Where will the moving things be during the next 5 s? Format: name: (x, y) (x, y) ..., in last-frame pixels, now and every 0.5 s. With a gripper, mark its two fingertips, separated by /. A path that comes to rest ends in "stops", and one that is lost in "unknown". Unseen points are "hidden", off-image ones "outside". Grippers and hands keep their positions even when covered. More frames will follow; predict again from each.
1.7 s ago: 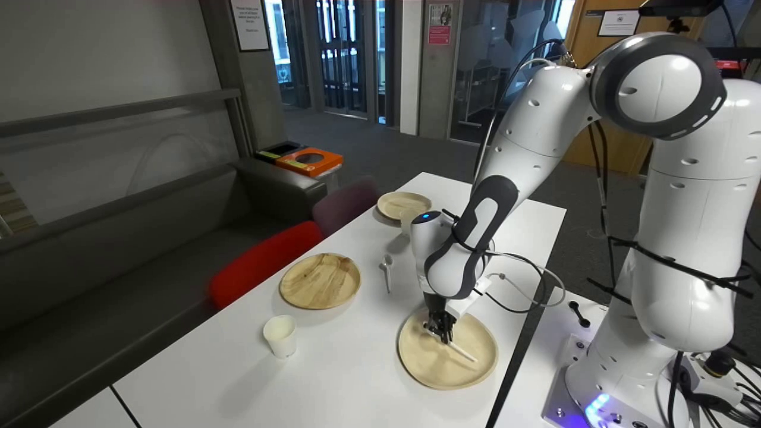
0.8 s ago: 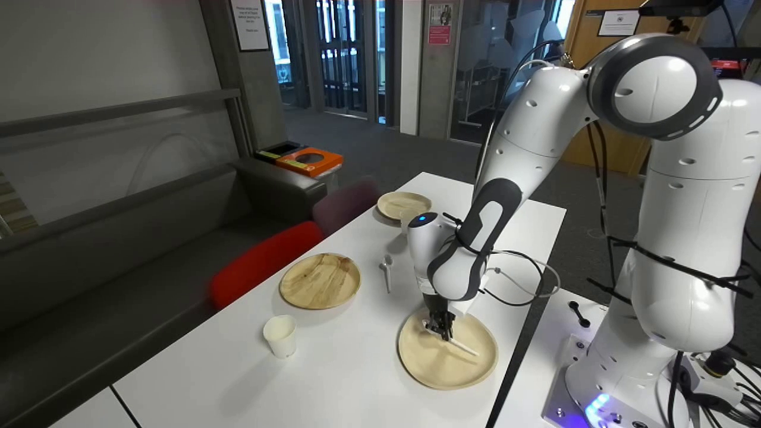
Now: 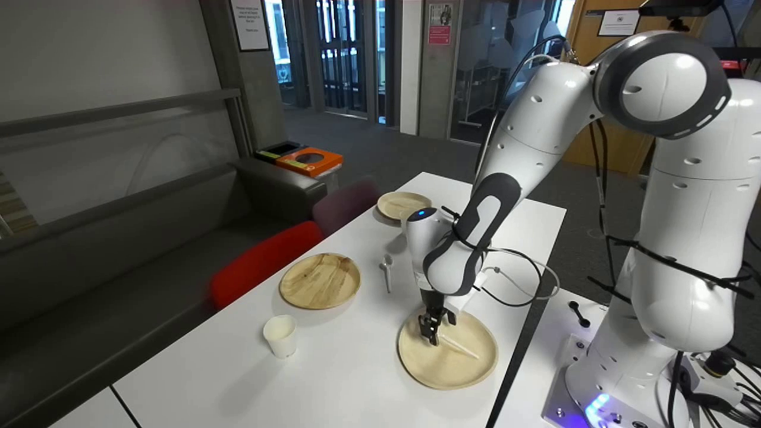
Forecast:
gripper: (451, 324)/(435, 343) (452, 298)/(430, 315) (435, 260)/(408, 270) (433, 257)/(405, 267) (422, 239)/(394, 245) (407, 224)/(379, 226) (401, 236)/(373, 239) (397, 246)/(372, 249) (397, 254)/(372, 257) (396, 254)/(371, 257) (398, 262)/(374, 266)

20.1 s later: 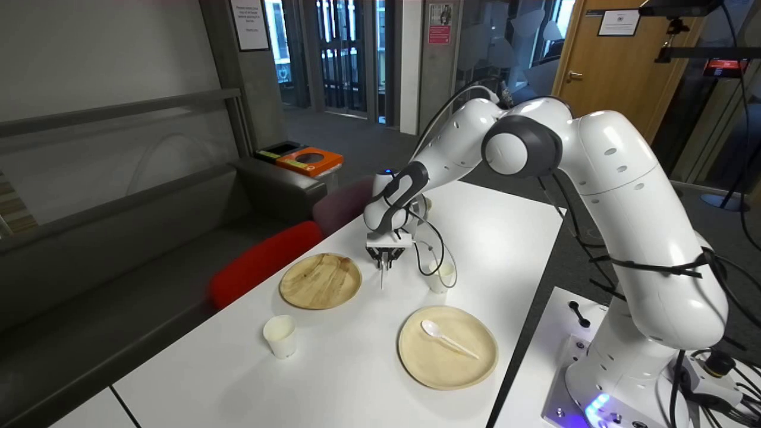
white plastic spoon: (383, 267) (383, 267) (383, 266) (383, 266) (382, 268) (376, 262) (376, 262) (361, 258) (342, 253) (332, 246) (330, 226)
gripper: (389, 268)/(382, 268) (387, 268)/(382, 267) (385, 267)/(383, 267) (386, 268)/(384, 268) (387, 270)/(385, 270) (380, 258)/(378, 258) (380, 261)/(378, 261) (374, 246)/(371, 246) (347, 248)/(345, 247) (338, 246)/(337, 245) (337, 225)/(336, 224)

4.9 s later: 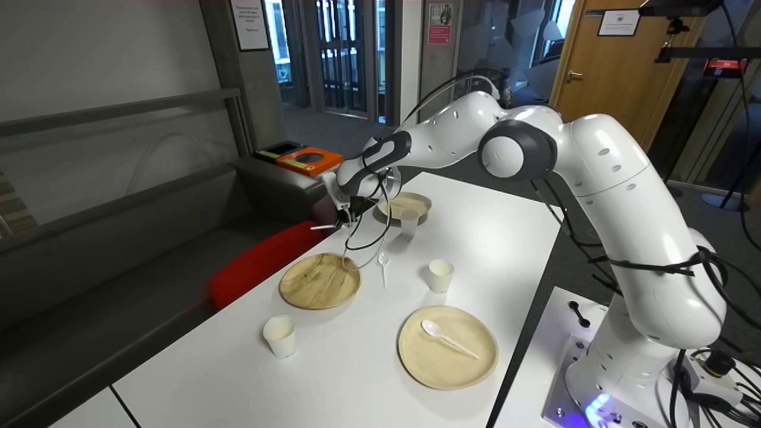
white plastic spoon: (331, 226) (326, 229) (331, 231) (337, 233) (334, 232) (329, 231) (325, 231) (330, 239) (334, 247) (336, 258) (332, 269)
gripper: (338, 227)/(337, 225) (334, 230)/(333, 228) (337, 234)/(336, 233) (348, 236)/(348, 234) (337, 229)/(337, 227) (333, 229)/(333, 228) (334, 233)/(334, 231) (336, 237)/(336, 236) (342, 246)/(342, 244) (338, 259)/(338, 258) (330, 270)/(330, 269)

